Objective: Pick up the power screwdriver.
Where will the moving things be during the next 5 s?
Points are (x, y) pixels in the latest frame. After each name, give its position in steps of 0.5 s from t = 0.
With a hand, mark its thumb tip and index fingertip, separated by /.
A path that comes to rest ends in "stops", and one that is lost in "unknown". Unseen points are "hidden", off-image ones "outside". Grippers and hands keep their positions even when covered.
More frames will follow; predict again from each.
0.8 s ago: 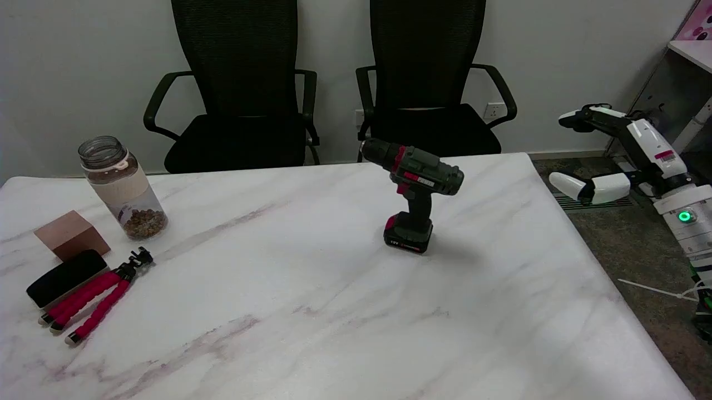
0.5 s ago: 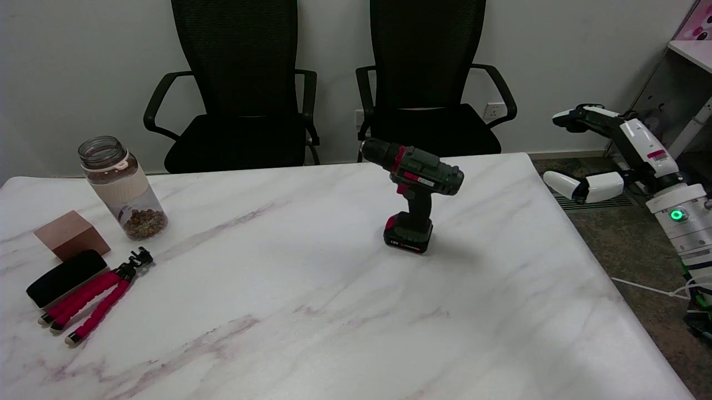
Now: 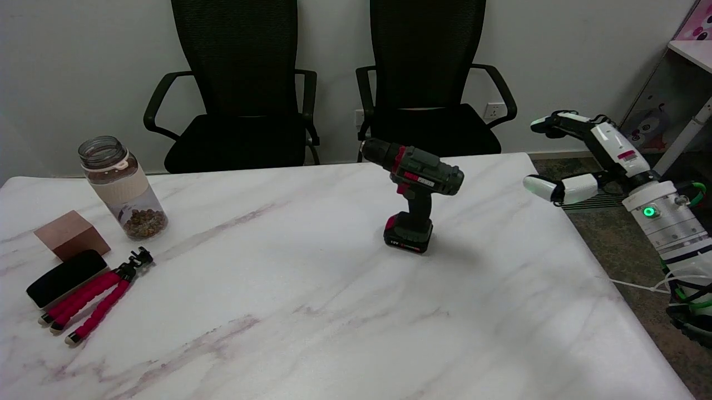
white and black robot hand: (525, 181)/(532, 124) (523, 194)/(529, 140) (519, 199)/(523, 147) (518, 198)/(520, 147) (521, 195)/(523, 142) (530, 192)/(526, 141) (547, 196)/(527, 146) (551, 206)/(516, 155) (532, 212)/(493, 162) (504, 210)/(467, 167) (476, 209)/(442, 171)

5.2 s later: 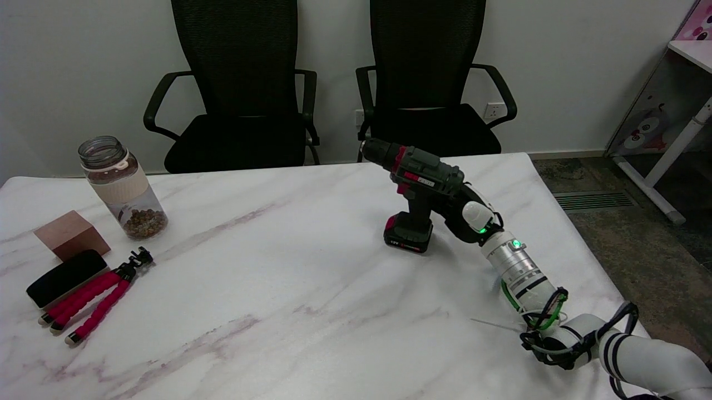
dark green and red power screwdriver: (413, 193) (411, 193) (406, 194) (408, 196) (410, 195) (411, 193) (408, 193) (406, 193) (406, 194) (402, 193) (400, 186)
white and black robot hand: (465, 209)/(432, 173) (449, 208)/(413, 175) (432, 204)/(400, 178) (411, 195)/(388, 181) (406, 192)/(388, 180) (402, 189)/(387, 179) (400, 185)/(387, 177) (398, 181)/(387, 176) (397, 180)/(388, 177) (392, 178)/(384, 176) (388, 170)/(383, 170)

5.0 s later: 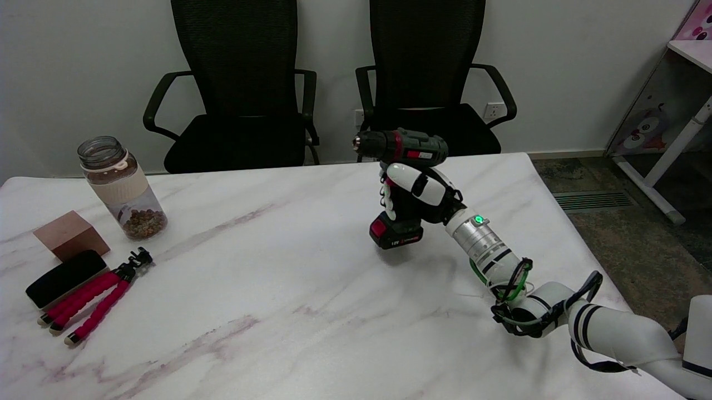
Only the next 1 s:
dark green and red power screwdriver: (400, 186) (403, 173) (399, 143)
white and black robot hand: (388, 170)/(383, 170) (384, 158)/(378, 157) (378, 130)/(374, 129)

